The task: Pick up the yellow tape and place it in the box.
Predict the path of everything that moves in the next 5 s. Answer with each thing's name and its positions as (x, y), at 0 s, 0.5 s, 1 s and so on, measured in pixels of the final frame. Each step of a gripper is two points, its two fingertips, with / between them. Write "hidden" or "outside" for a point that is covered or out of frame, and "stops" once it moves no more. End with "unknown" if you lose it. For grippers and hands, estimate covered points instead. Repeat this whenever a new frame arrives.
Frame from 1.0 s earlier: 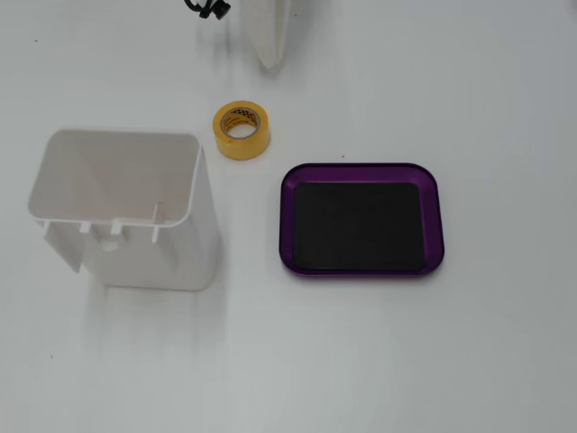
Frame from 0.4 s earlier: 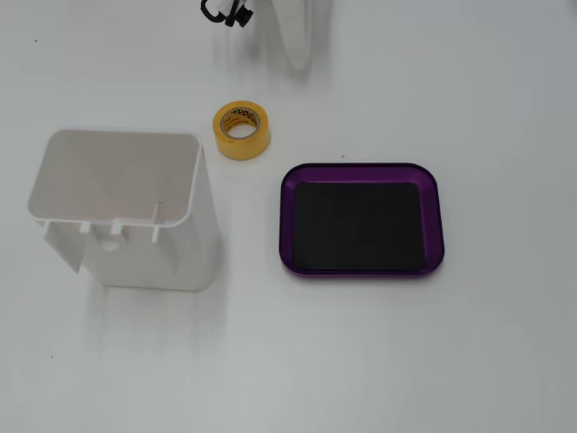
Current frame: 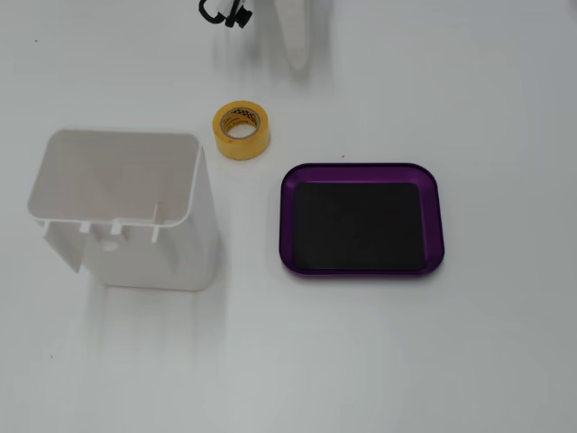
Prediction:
yellow tape roll: (242, 130) (242, 130) (242, 130) (242, 130) (243, 125) (247, 101) (292, 113) (346, 133) (359, 188) (357, 209) (357, 209)
white robot gripper: (298, 69)/(301, 65) (240, 26)/(246, 27) (234, 67)/(242, 43) (239, 104)/(243, 71) (242, 121)/(244, 92) (246, 98)/(247, 84) (290, 110)/(291, 99) (344, 131)/(344, 120) (358, 174)/(357, 161) (364, 135)/(361, 125) outside

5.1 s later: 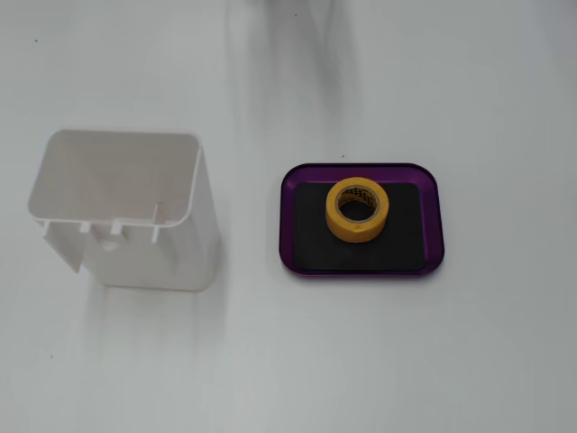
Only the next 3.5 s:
white robot gripper: outside (301, 88)/(304, 81) (295, 80)/(298, 75) (289, 73)/(293, 68) stops

